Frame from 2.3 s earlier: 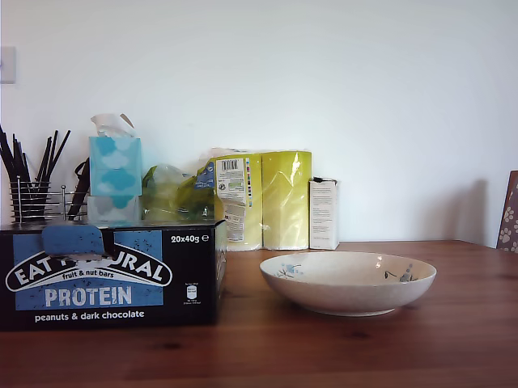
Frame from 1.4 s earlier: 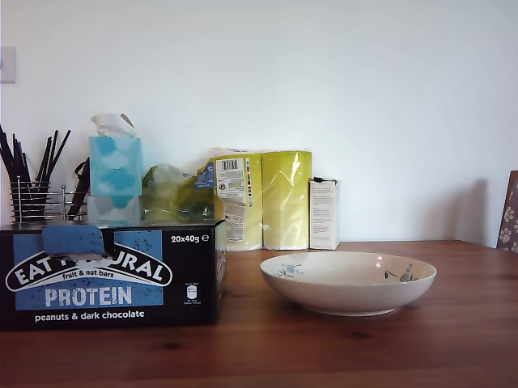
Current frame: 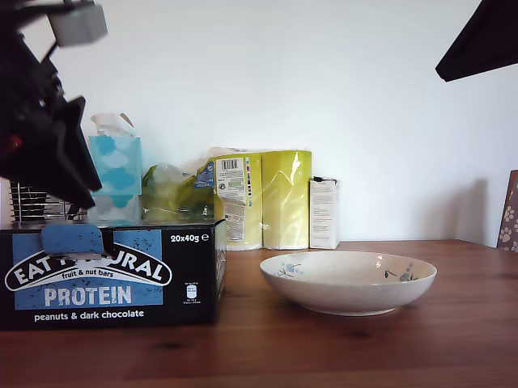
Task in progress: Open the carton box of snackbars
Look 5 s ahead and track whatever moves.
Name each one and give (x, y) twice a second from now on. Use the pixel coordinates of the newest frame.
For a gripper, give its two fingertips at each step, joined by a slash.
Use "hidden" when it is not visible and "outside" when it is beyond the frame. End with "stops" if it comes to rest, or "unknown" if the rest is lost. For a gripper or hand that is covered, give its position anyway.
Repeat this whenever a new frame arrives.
black and blue snack bar carton: (104, 274) (104, 273) (105, 270) (110, 263) (116, 242) (115, 249) (114, 252) (114, 252) (114, 252) (117, 235) (123, 220)
left gripper: (100, 188)/(92, 205) (102, 204)/(95, 218) (108, 215)/(101, 227) (122, 200)/(121, 217) (126, 162)/(126, 178) (130, 77)/(128, 85) (124, 114)/(123, 119) (117, 184)/(115, 188) (120, 222)/(117, 225) (122, 216)/(118, 219) (136, 156)/(123, 160)

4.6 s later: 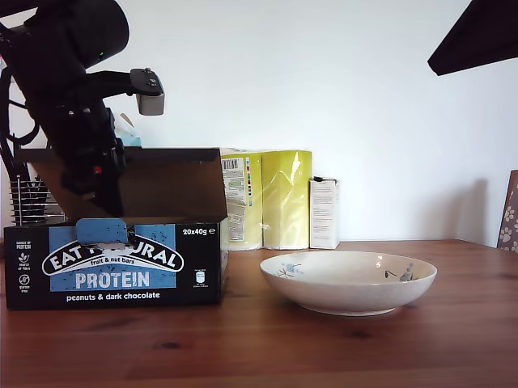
black and blue snack bar carton: (118, 230) (122, 224) (117, 238) (115, 247) (118, 233) (123, 221) (126, 219) (128, 223) (128, 235) (121, 255) (118, 258)
left gripper: (122, 213)/(118, 216) (138, 144)/(127, 149) (139, 131)/(133, 138) (123, 186)/(121, 190) (123, 191)/(120, 196) (140, 166)/(135, 170) (145, 166)/(139, 172) (148, 175)/(142, 183) (155, 186)/(151, 194) (157, 196)/(151, 211) (149, 206)/(144, 214)
right gripper: (429, 61)/(439, 75) (429, 61)/(439, 75) (429, 61)/(439, 75) (429, 61)/(439, 75) (428, 61)/(438, 75) (428, 61)/(438, 74) (428, 61)/(438, 74) (427, 59)/(437, 72) (425, 56)/(434, 69) (411, 68)/(420, 80) (408, 65)/(417, 78)

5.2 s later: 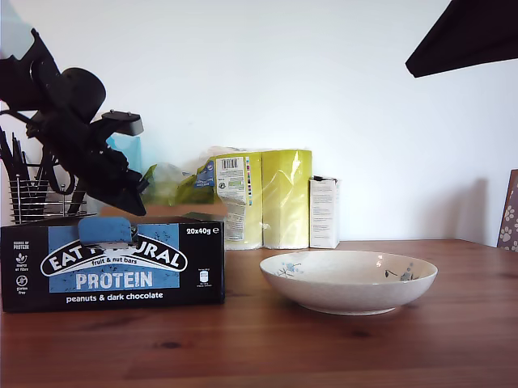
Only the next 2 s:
black and blue snack bar carton: (117, 259) (124, 241) stops
left gripper: (146, 210)/(142, 215) (140, 173)/(136, 177) (113, 136)/(108, 141) (49, 83)/(44, 91) (15, 43)/(6, 54)
right gripper: (406, 64)/(415, 77) (402, 67)/(410, 77) (418, 93)/(423, 102) (437, 49)/(443, 58) (489, 2)/(496, 13)

